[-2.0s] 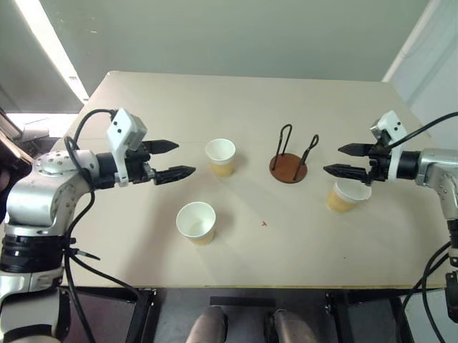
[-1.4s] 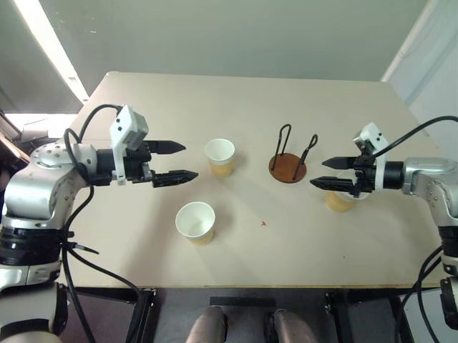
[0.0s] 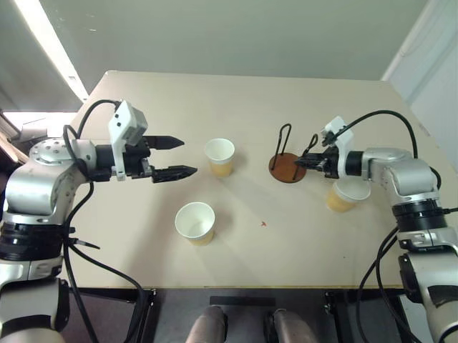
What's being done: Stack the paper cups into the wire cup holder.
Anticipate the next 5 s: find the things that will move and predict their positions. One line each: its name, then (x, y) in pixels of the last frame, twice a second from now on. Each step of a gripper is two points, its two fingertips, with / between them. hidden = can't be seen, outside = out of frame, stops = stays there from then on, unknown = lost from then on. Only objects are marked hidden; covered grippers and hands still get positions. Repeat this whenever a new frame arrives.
wire cup holder with wooden base: (291, 157) (286, 160) (268, 192) (270, 210) stops
yellow and white paper cup: (220, 157) (220, 157) (220, 157) (220, 157) (220, 157) (220, 157) (220, 157) (220, 157) (220, 157) (224, 150) (245, 144)
left gripper: (185, 144)/(198, 169) (188, 149)/(198, 177) (198, 164)/(200, 197) (202, 172)/(202, 206) (200, 152)/(205, 187) (198, 129)/(208, 164) (205, 135)/(206, 169) (208, 141)/(209, 168) (211, 148)/(213, 166) (219, 154)/(222, 162) (235, 146)/(242, 159)
right gripper: (298, 158)/(293, 162) (297, 161)/(294, 165) (283, 189)/(281, 195) (284, 209)/(285, 215) (299, 190)/(299, 213) (316, 169)/(316, 202) (316, 152)/(313, 183) (315, 151)/(313, 183) (315, 150)/(313, 182) (317, 149)/(314, 182) (321, 148)/(320, 183)

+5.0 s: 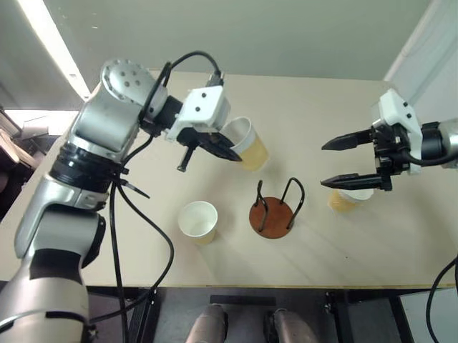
wire cup holder with wooden base: (272, 210) (272, 210) (272, 210) (272, 210) (272, 209) (271, 208) (270, 208) (270, 208) (270, 208) (257, 212) (257, 212)
yellow and white paper cup: (245, 144) (257, 156) (268, 168) (277, 192) (276, 201) (275, 203) (274, 202) (274, 202) (274, 202) (260, 206) (260, 206)
yellow and white paper cup: (348, 193) (348, 193) (348, 193) (348, 193) (348, 193) (349, 192) (347, 191) (337, 186) (311, 149) (285, 162) (281, 152)
left gripper: (235, 146)/(242, 159) (246, 156)/(251, 171) (258, 167)/(260, 183) (267, 170)/(258, 191) (258, 141)/(247, 180) (233, 149)/(226, 190) (215, 152)/(213, 192) (189, 159)/(186, 197) (189, 157)/(185, 196) (193, 159)/(189, 196) (198, 161)/(193, 198)
right gripper: (321, 148)/(320, 183) (328, 151)/(326, 186) (334, 154)/(331, 189) (337, 159)/(333, 195) (337, 168)/(333, 202) (341, 177)/(338, 206) (344, 185)/(343, 208) (340, 188)/(334, 197) (320, 154)/(312, 167) (292, 170)/(288, 182) (288, 159)/(284, 171)

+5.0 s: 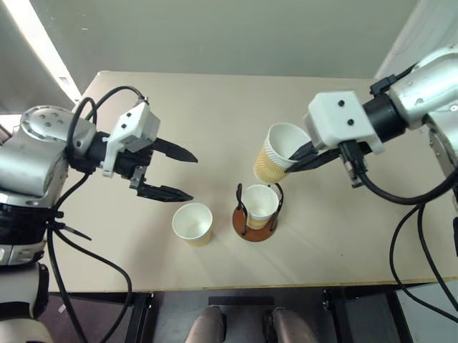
yellow and white paper cup: (281, 152) (276, 169) (270, 186) (265, 202) stops
yellow and white paper cup: (193, 224) (193, 224) (193, 224) (193, 224) (193, 224) (193, 224) (193, 224) (193, 224) (193, 224) (190, 224) (191, 211)
left gripper: (198, 161)/(193, 198) (199, 161)/(194, 198) (200, 161)/(195, 198) (200, 164)/(195, 201) (197, 178)/(188, 219) (186, 207)/(171, 252) (184, 223)/(166, 268) (184, 226)/(163, 269) (185, 229)/(161, 270) (183, 237)/(170, 260) (186, 220)/(185, 230)
right gripper: (288, 159)/(284, 171) (283, 175)/(280, 186) (276, 191)/(274, 201) (266, 177)/(276, 205) (280, 127)/(284, 168) (291, 119)/(297, 156) (297, 122)/(304, 158) (298, 135)/(312, 176) (300, 149)/(320, 193) (299, 157)/(322, 204) (299, 154)/(320, 202)

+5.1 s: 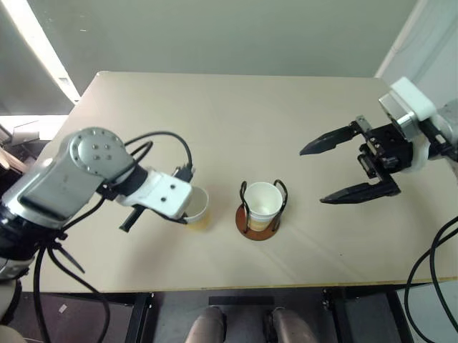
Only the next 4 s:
yellow and white paper cup: (192, 208) (228, 144) (256, 160) (269, 177) (267, 187) (268, 197) stops
left gripper: (187, 216)/(188, 223) (219, 149)/(222, 159) (247, 161)/(249, 173) (261, 176)/(262, 188) (274, 170)/(264, 192) (273, 141)/(260, 176) (204, 125)/(218, 150) (150, 130)/(178, 143) (143, 126)/(173, 134)
right gripper: (299, 154)/(319, 201) (316, 156)/(331, 197) (325, 152)/(339, 196) (333, 143)/(344, 189) (336, 139)/(345, 184) (334, 134)/(335, 171) (336, 134)/(321, 153) (350, 140)/(327, 146) (356, 136)/(332, 139)

